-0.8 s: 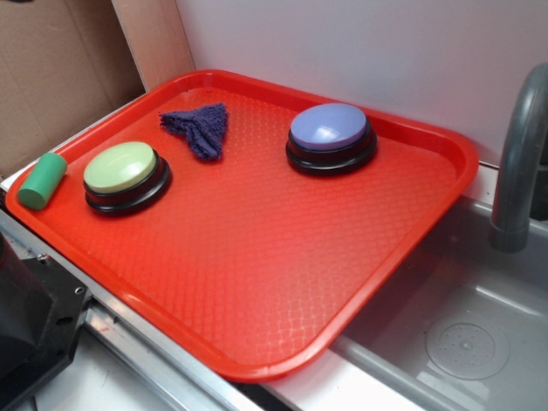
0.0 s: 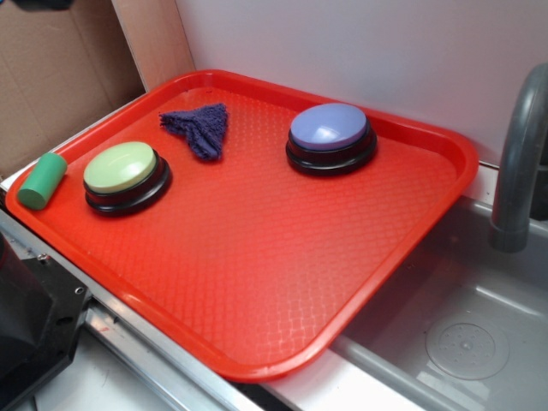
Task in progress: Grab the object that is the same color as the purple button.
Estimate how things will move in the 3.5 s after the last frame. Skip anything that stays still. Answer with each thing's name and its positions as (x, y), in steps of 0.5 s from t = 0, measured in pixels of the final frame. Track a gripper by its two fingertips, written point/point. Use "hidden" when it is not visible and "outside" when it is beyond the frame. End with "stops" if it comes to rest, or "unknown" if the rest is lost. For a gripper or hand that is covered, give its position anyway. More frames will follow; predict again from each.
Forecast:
dark purple cloth: (199, 128) (199, 128) (199, 128) (199, 128) (200, 126) (199, 115) (196, 98) (193, 86)
robot's right gripper: (7, 13)/(63, 14) (66, 44)/(136, 27) (133, 83)/(195, 61) (171, 127)/(226, 108) (189, 144)/(234, 128) (197, 140)/(226, 130) (186, 115)/(213, 112) (206, 104)/(235, 107)

